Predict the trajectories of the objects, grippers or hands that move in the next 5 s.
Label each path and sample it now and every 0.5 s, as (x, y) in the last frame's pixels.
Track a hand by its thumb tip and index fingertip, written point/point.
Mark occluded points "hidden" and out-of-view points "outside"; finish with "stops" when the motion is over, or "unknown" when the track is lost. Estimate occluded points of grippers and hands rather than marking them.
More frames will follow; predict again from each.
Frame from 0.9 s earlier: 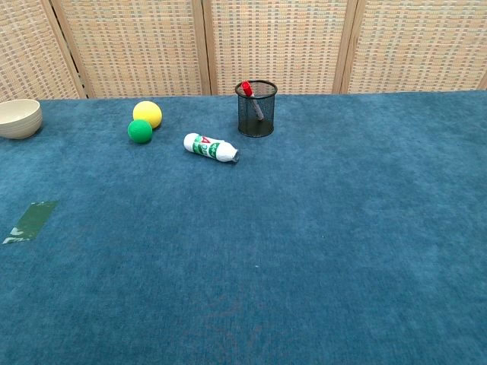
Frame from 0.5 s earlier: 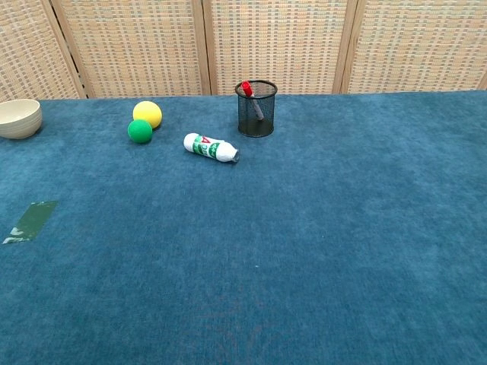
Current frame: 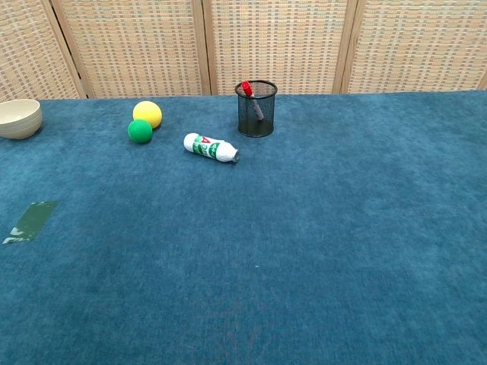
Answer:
left robot hand: outside (0, 163)/(15, 156) (18, 184)/(39, 178) (32, 193)/(51, 188) (41, 199)/(59, 196) (37, 204)/(56, 199) (31, 210)/(51, 205) (28, 195)/(48, 191) (32, 193)/(51, 182) (43, 205)/(57, 187) (48, 202)/(57, 193)

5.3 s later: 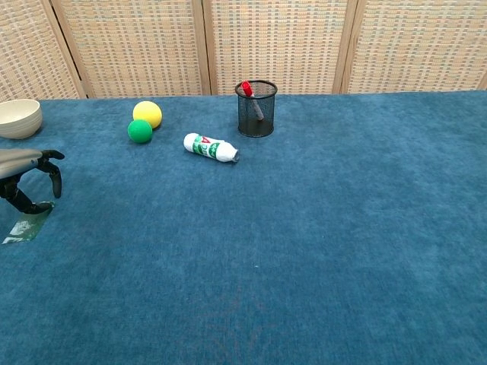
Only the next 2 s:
left robot hand: (50, 205)/(58, 197) (51, 206)/(50, 204) (49, 201)/(49, 202) (28, 208)/(30, 209) outside

